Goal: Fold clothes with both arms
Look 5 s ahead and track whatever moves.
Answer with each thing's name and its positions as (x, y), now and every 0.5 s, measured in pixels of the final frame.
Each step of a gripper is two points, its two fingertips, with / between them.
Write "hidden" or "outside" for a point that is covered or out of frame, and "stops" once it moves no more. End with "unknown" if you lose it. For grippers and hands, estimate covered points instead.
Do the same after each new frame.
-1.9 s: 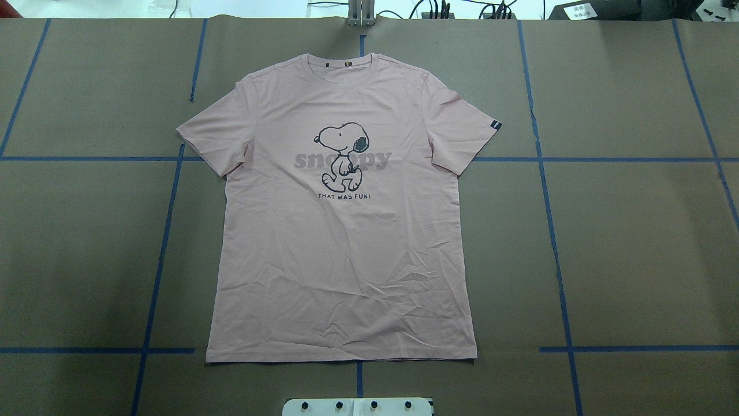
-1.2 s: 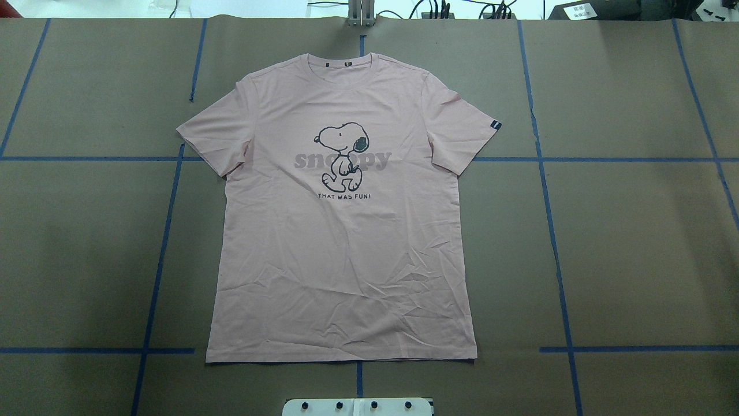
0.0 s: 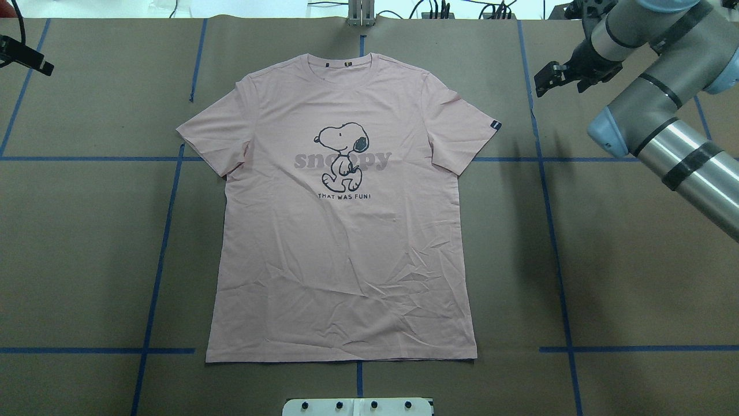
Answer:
robot's left gripper: (9, 56)/(49, 70) (20, 50)/(62, 62) (22, 48)/(63, 60) (22, 48)/(64, 60) (22, 48)/(63, 60) (22, 48)/(64, 60) (22, 50)/(62, 61) (22, 51)/(62, 62) (23, 49)/(63, 60) (34, 49)/(76, 58) (99, 76)/(140, 78)
robot's right gripper: (539, 94)/(577, 89) (492, 106)/(528, 105) (481, 117)/(517, 116) (478, 124)/(511, 122) (485, 126)/(499, 125) (480, 117)/(480, 117) (443, 108)/(444, 108) (409, 94)/(410, 93) (390, 96)/(392, 96) (371, 98)/(400, 95) (383, 101)/(425, 105)

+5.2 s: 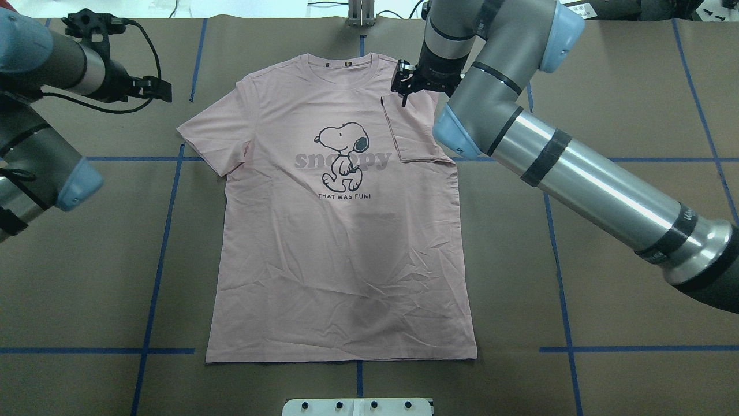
robot's left gripper: (129, 97)/(169, 98) (162, 120)/(200, 121) (167, 128)/(201, 130) (175, 128)/(198, 129) (192, 125)/(192, 125) (244, 117)/(244, 117) (302, 114)/(303, 114) (312, 116)/(312, 116) (304, 125)/(324, 116) (261, 154)/(301, 141) (198, 185)/(241, 179)
robot's right gripper: (404, 105)/(447, 111) (429, 111)/(472, 119) (431, 111)/(474, 119) (429, 111)/(473, 119) (430, 113)/(473, 121) (431, 115)/(474, 122) (436, 117)/(478, 125) (436, 118)/(478, 125) (436, 117)/(478, 125) (452, 164)/(495, 173) (461, 257)/(506, 267)

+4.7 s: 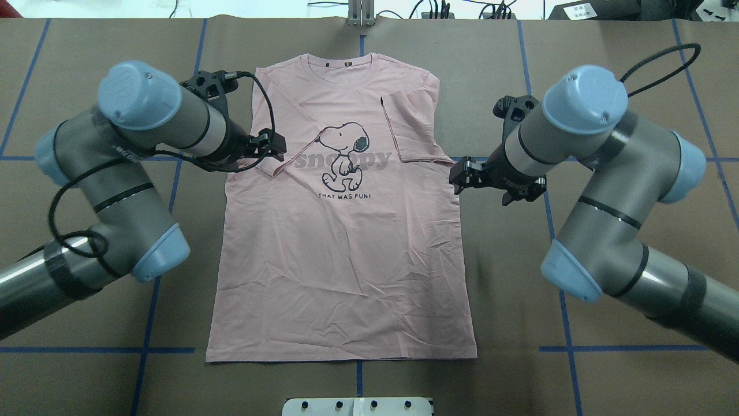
robot's left gripper: (241, 166)/(282, 156) (190, 188)/(234, 182) (186, 190)/(231, 184) (186, 190)/(230, 184) (187, 190)/(231, 183) (188, 189)/(233, 183) (178, 203)/(223, 194) (179, 285)/(223, 270) (193, 338)/(237, 318) (190, 347)/(234, 327) (191, 351)/(233, 331)
robot's right gripper: (456, 190)/(500, 200) (457, 282)/(502, 293) (444, 334)/(490, 344) (448, 342)/(493, 351) (450, 346)/(486, 353) (464, 350)/(469, 351) (462, 344)/(463, 344) (462, 338)/(463, 338) stops

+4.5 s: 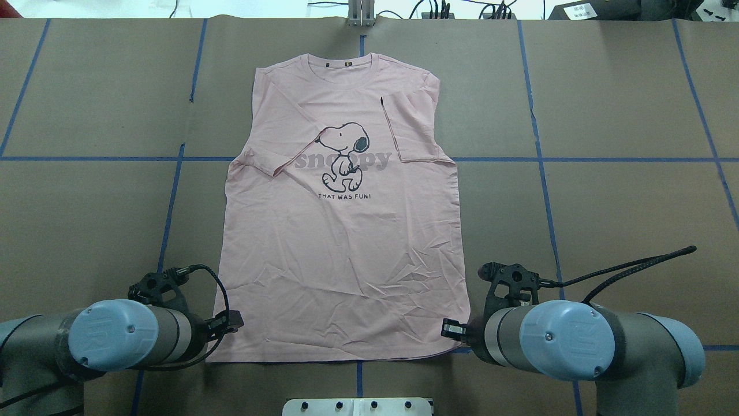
pink Snoopy T-shirt: (343, 216) (343, 216) (343, 217) (343, 218) (349, 241) (358, 270) (359, 260) (355, 226) (353, 196) (355, 189) (356, 187)
robot's left gripper: (190, 347)/(234, 327) (191, 351)/(233, 331) (209, 348)/(223, 341) (218, 348)/(219, 348) (217, 363)/(218, 362) (207, 387)/(208, 387) (215, 368)/(216, 368) (219, 254)/(220, 254) (219, 171)/(219, 171) (229, 143)/(230, 143) (240, 132)/(240, 132)
robot's right gripper: (461, 335)/(462, 336) (461, 335)/(461, 335) (462, 334)/(463, 334) (465, 334)/(466, 335) (486, 357)/(487, 357) (521, 412)/(522, 412) (502, 347)/(503, 347) (478, 216)/(479, 216) (466, 130)/(467, 130) (463, 111)/(464, 111) (460, 110)/(460, 110)

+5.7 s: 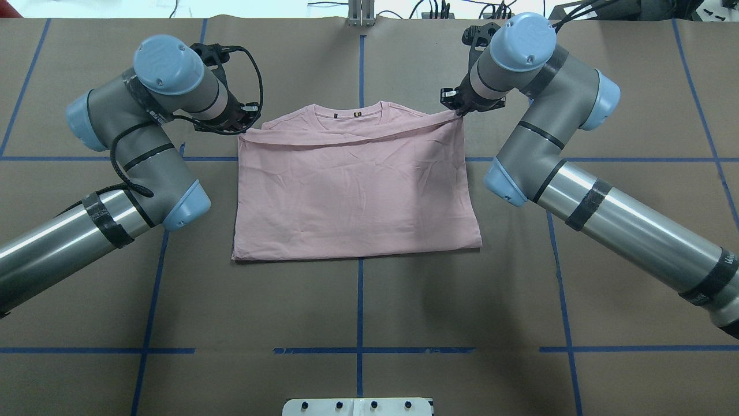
pink Snoopy T-shirt: (356, 186) (356, 186) (356, 186) (356, 186) (356, 186) (378, 214) (413, 257) (439, 289) (442, 295) stops
robot's left gripper: (241, 129)/(242, 129) (225, 128)/(262, 119) (229, 127)/(270, 115) (229, 130)/(270, 117) (230, 131)/(271, 117) (234, 131)/(275, 118) (240, 137)/(281, 123) (246, 147)/(287, 134) (266, 217)/(306, 200) (283, 301)/(323, 276) (285, 321)/(324, 296)
robot's right gripper: (459, 112)/(460, 112) (445, 122)/(475, 125) (454, 189)/(493, 200) (452, 230)/(490, 240) (462, 237)/(478, 241) (477, 243)/(478, 243) (515, 322)/(515, 322) outside (482, 371)/(528, 383) (465, 285)/(511, 299) (464, 267)/(509, 282)

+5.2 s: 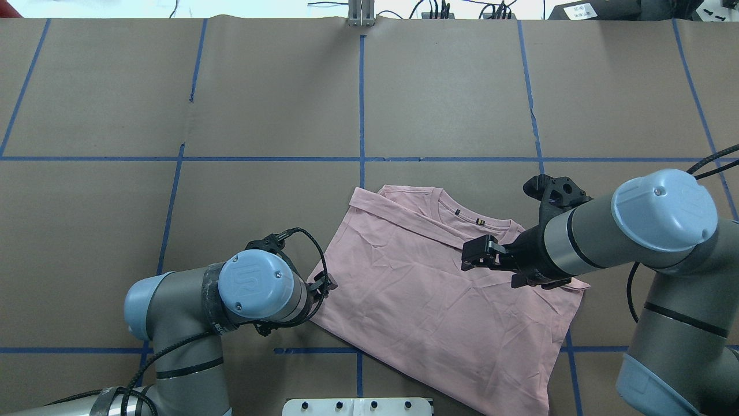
pink Snoopy T-shirt: (442, 295) (442, 295) (443, 295) (441, 293) (428, 284) (387, 256) (369, 231) (358, 208) stops
robot's left gripper: (285, 320)/(323, 294) (285, 314)/(319, 292) (287, 312)/(313, 293) (297, 301)/(297, 300) (281, 261)/(281, 261) (260, 184)/(261, 184) (279, 120)/(280, 119) (303, 91)/(303, 90) (289, 90)/(313, 78) (253, 141)/(289, 124) (249, 251)/(285, 223)
robot's right gripper: (464, 266)/(509, 281) (464, 266)/(509, 281) (464, 266)/(509, 282) (464, 267)/(509, 282) (465, 265)/(510, 280) (467, 260)/(512, 276) (473, 250)/(517, 267) (468, 244)/(512, 261) (459, 236)/(502, 252) stops

